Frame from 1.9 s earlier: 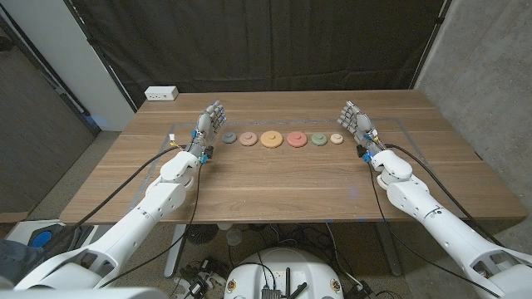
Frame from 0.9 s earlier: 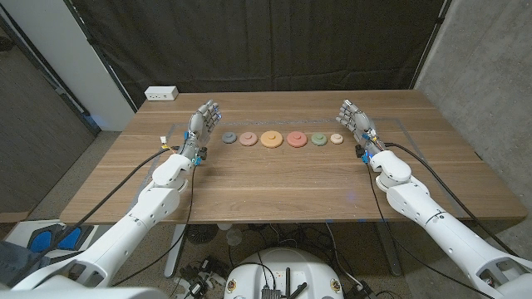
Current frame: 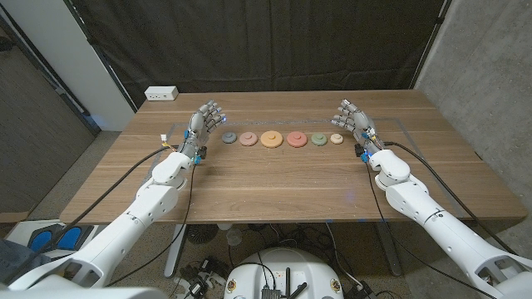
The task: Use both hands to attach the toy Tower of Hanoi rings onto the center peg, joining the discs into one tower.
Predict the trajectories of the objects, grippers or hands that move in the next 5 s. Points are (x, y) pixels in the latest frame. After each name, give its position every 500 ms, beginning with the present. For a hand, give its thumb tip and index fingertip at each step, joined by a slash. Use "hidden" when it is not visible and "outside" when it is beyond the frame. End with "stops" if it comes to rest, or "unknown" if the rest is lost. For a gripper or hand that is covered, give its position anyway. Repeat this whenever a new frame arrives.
left: (207, 108)/(213, 100) (208, 109)/(214, 100) (209, 109)/(214, 102) (211, 111)/(216, 104) (213, 112)/(217, 105) (214, 112)/(217, 106) (217, 112)/(218, 106) (220, 112)/(218, 106) (226, 114)/(217, 106) (228, 117)/(217, 105) (229, 119)/(216, 104)
right: (349, 109)/(344, 100) (349, 109)/(343, 100) (347, 110)/(341, 102) (345, 111)/(339, 104) (343, 111)/(338, 105) (342, 112)/(337, 106) (340, 112)/(337, 107) (335, 113)/(338, 107) (332, 115)/(339, 107) (331, 117)/(340, 109) (330, 119)/(339, 109)

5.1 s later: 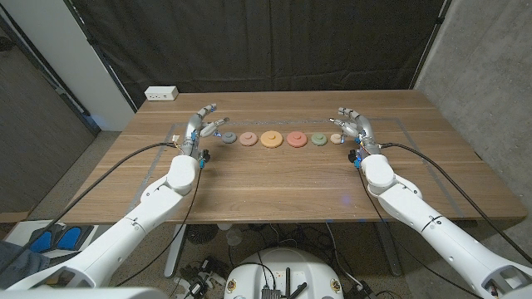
right: (329, 120)/(338, 109) (327, 120)/(337, 107) (326, 120)/(336, 105) (324, 121)/(334, 105) (325, 121)/(333, 105) (325, 122)/(331, 103) (324, 122)/(329, 103) (323, 125)/(328, 105) (326, 128)/(330, 108) (329, 131)/(334, 111) (332, 134)/(336, 115)

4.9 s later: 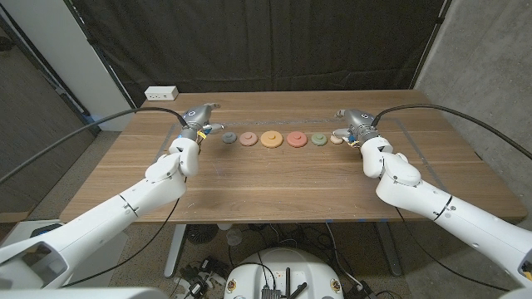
left: (225, 127)/(219, 106) (224, 129)/(220, 110) (224, 131)/(220, 113) (223, 132)/(219, 115) (223, 134)/(218, 115) (222, 135)/(217, 116) stops
right: (332, 134)/(336, 115) (332, 135)/(337, 117) (331, 135)/(335, 118) (327, 135)/(331, 118) (322, 135)/(325, 117) (317, 135)/(320, 115) (310, 135)/(313, 115) (304, 135)/(307, 116) (299, 135)/(302, 117) (296, 137)/(300, 118) (295, 138)/(299, 120)

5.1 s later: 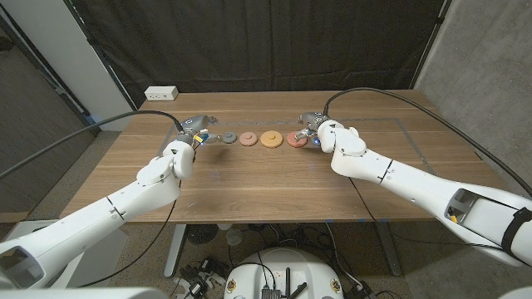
robot's right hand: (295, 129) (295, 132) (296, 134) (296, 136) (296, 138) (297, 141) (298, 143) (297, 141) (297, 141) (297, 137) (296, 132)

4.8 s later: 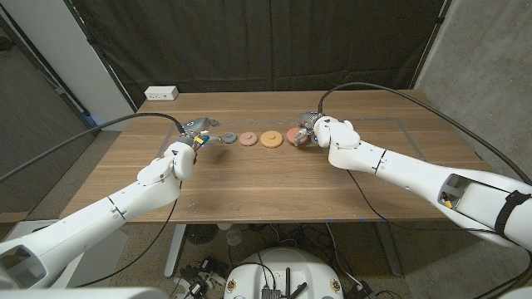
coral red disc: (297, 135) (293, 133) (290, 131) (283, 131) (278, 130) (276, 131) (275, 132) (274, 133) stops
right: (296, 145)/(298, 125) (293, 143)/(295, 123) (290, 141)/(291, 122) (284, 141)/(285, 121) (280, 140)/(280, 120) (278, 140)/(278, 121) (276, 141)/(276, 122) (274, 141)/(274, 123) stops

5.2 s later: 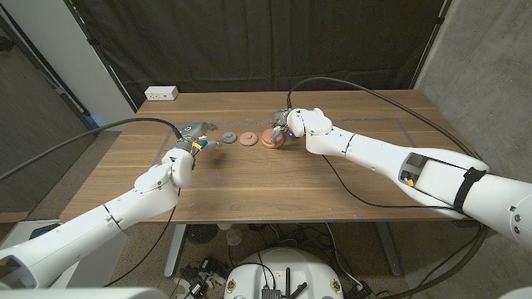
right: (274, 145)/(273, 126) (274, 145)/(273, 125) (275, 144)/(272, 125) (277, 142)/(274, 123) (279, 140)/(275, 122) (282, 137)/(278, 120) (287, 134)/(284, 116) (294, 131)/(291, 114) (304, 130)/(301, 113) (315, 131)/(312, 112) (326, 131)/(323, 113)

